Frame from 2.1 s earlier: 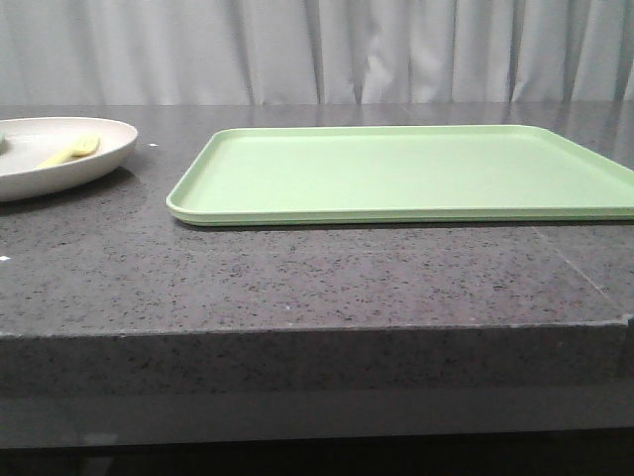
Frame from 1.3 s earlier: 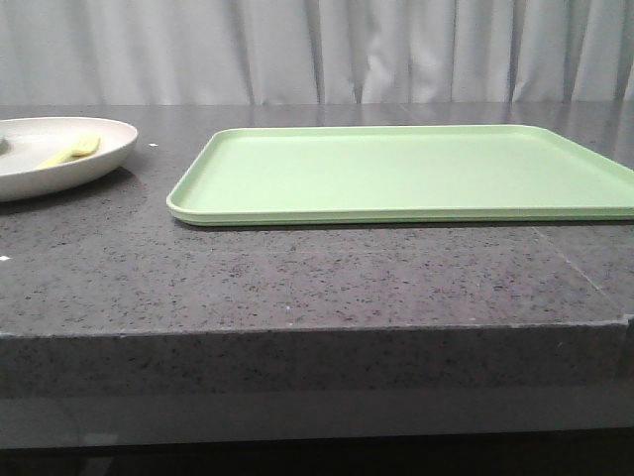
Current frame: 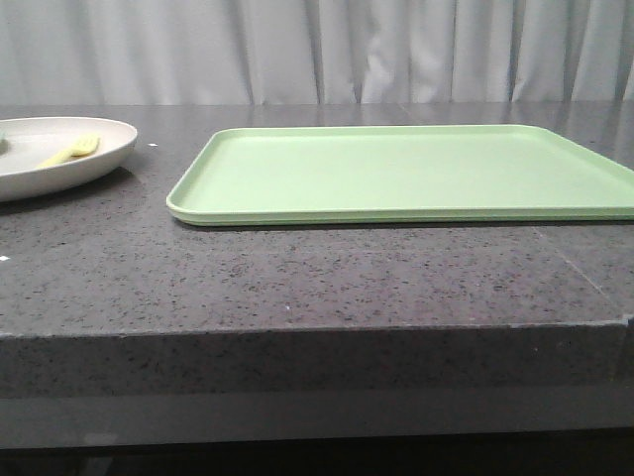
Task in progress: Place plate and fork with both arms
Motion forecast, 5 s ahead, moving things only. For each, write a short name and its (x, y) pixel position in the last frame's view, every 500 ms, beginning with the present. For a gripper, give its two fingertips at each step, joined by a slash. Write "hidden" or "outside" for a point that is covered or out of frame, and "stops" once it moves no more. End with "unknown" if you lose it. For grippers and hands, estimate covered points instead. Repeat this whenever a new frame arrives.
pale pink plate: (12, 159) (12, 159) (12, 159) (12, 159) (12, 159) (12, 159) (12, 159) (13, 159) (18, 146) (71, 117) (203, 92)
yellow fork: (65, 154) (65, 154) (65, 154) (65, 154) (65, 154) (65, 154) (65, 154) (67, 154) (69, 146) (116, 123) (248, 97)
pale green spoon: (1, 143) (1, 143) (1, 143) (1, 143) (1, 143) (1, 143) (1, 143) (1, 142) (2, 128) (44, 99) (155, 78)
robot's left gripper: outside outside outside outside outside outside outside outside outside outside (58, 34)/(61, 33)

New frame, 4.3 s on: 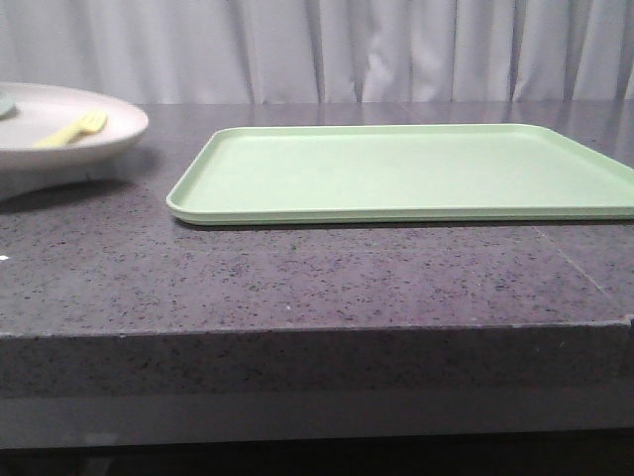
pale pink plate: (22, 126) (154, 101) (285, 76) (372, 75) (390, 110) (407, 145) (411, 153) stops
yellow fork: (67, 133) (199, 107) (330, 81) (415, 79) (429, 113) (443, 148) (446, 155) stops
pale green spoon: (3, 107) (114, 86) (225, 65) (300, 66) (318, 100) (337, 134) (340, 143) stops
robot's left gripper: outside outside (164, 31)/(167, 29) (266, 94)/(269, 93) (280, 138)/(282, 137) (286, 150)/(288, 148) (271, 155)/(306, 137) (252, 155)/(295, 139) (221, 60)/(270, 51) outside outside

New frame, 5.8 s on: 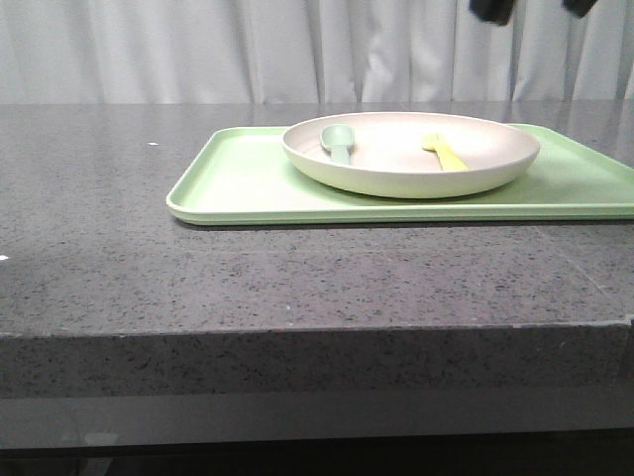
yellow fork: (446, 156) (446, 156) (446, 156) (450, 138) (461, 95) (471, 52) (565, 44) (610, 104) (591, 167) (588, 176) (588, 176)
robot's right gripper: (499, 3)/(573, 0) (428, 79)/(489, 77) (432, 131)/(477, 131) (434, 150)/(465, 150) (440, 149)/(457, 149) (439, 83)/(457, 84) outside (630, 103)/outside (579, 164)/(599, 166) (574, 133)/(619, 136) outside

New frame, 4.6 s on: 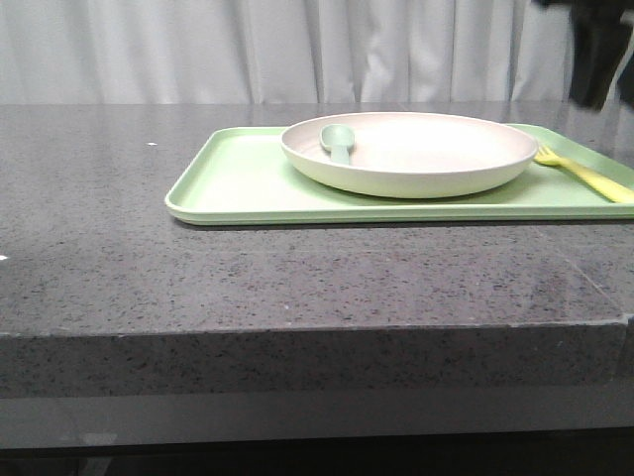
robot's right gripper: (588, 98)/outside outside outside outside outside stops

